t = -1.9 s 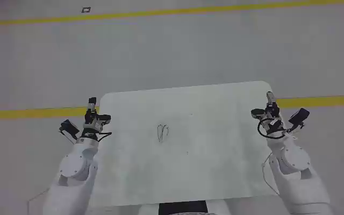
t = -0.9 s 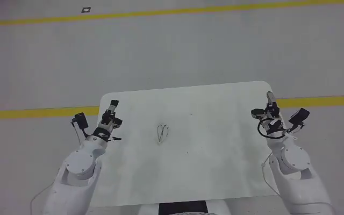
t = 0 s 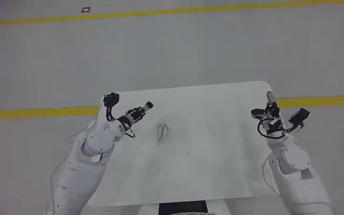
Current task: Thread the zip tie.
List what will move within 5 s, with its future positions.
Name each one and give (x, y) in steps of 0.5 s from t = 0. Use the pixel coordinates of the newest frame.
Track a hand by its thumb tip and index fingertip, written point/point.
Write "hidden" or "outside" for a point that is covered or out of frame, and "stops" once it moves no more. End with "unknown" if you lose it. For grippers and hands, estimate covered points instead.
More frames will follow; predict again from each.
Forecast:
robot's left gripper: (140, 111) (149, 116) (154, 115) (156, 119) (162, 123) (162, 127) (159, 127) (155, 125) (158, 126) (159, 128) (160, 129)

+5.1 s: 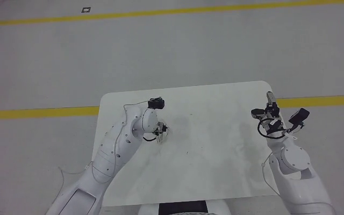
black zip tie: (163, 133) (163, 133) (163, 133) (163, 133) (163, 133) (163, 133) (163, 132) (161, 131) (158, 131) (157, 131) (145, 126)
robot's left gripper: (160, 128) (160, 129) (162, 131) (162, 132) (163, 131) (163, 131) (162, 129) (159, 128) (155, 129) (155, 129) (142, 125)
robot's right gripper: (263, 103) (263, 103) (263, 103) (263, 103) (263, 103) (263, 103) (263, 103) (263, 103) (263, 103) (263, 103) (249, 100)

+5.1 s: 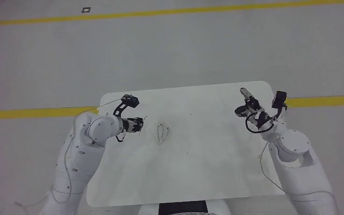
black zip tie: (142, 125) (141, 124) (140, 123) (139, 122) (142, 123) (145, 124) (147, 125) (148, 125) stops
robot's left gripper: (140, 124) (139, 122) (136, 119) (138, 121) (140, 121) (144, 122) (145, 122) (146, 122) (147, 123) stops
robot's right gripper: (241, 100) (227, 103) (210, 113) (200, 115) (191, 124) (184, 124) (178, 124) (170, 123) (165, 124) (162, 122) (162, 120)

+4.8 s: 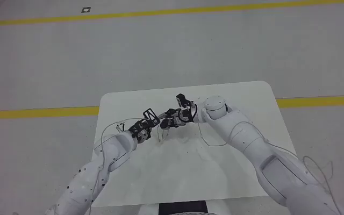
black zip tie: (151, 125) (151, 125) (152, 125) (152, 125) (152, 125) (152, 125) (153, 124) (162, 118) (168, 113) stops
robot's left gripper: (149, 125) (149, 125) (149, 125) (150, 125) (149, 125) (149, 125) (149, 124) (146, 125) (142, 121) (144, 123) (142, 120)
robot's right gripper: (162, 120) (162, 120) (162, 120) (161, 120) (161, 120) (162, 120) (163, 119) (166, 117) (173, 113) (175, 115) (176, 116)

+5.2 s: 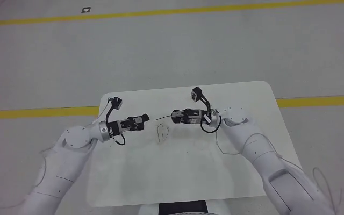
black zip tie: (168, 116) (165, 118) (161, 120) (157, 123) (155, 123) (156, 122) (156, 122) (157, 122) (157, 122) (158, 123) (157, 125)
robot's left gripper: (143, 121) (140, 122) (145, 124) (148, 124) (150, 125) (150, 125) (151, 125) (153, 124) stops
robot's right gripper: (175, 115) (173, 117) (168, 119) (164, 122) (161, 122) (162, 123) (164, 119) (163, 123) (164, 123) (166, 123) (164, 126)

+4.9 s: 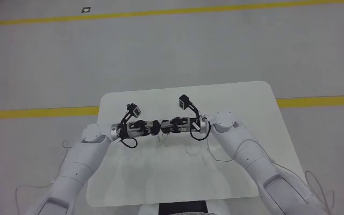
black zip tie: (157, 125) (157, 125) (155, 124) (150, 125) (133, 121) (126, 120) (124, 120) (118, 121) stops
robot's left gripper: (155, 126) (155, 126) (154, 126) (153, 126) (138, 119) (128, 120) (128, 120) (118, 120) stops
robot's right gripper: (164, 126) (165, 125) (166, 123) (174, 120) (174, 120) (168, 120) (164, 128) (165, 127) (160, 128) (158, 125) (154, 130)

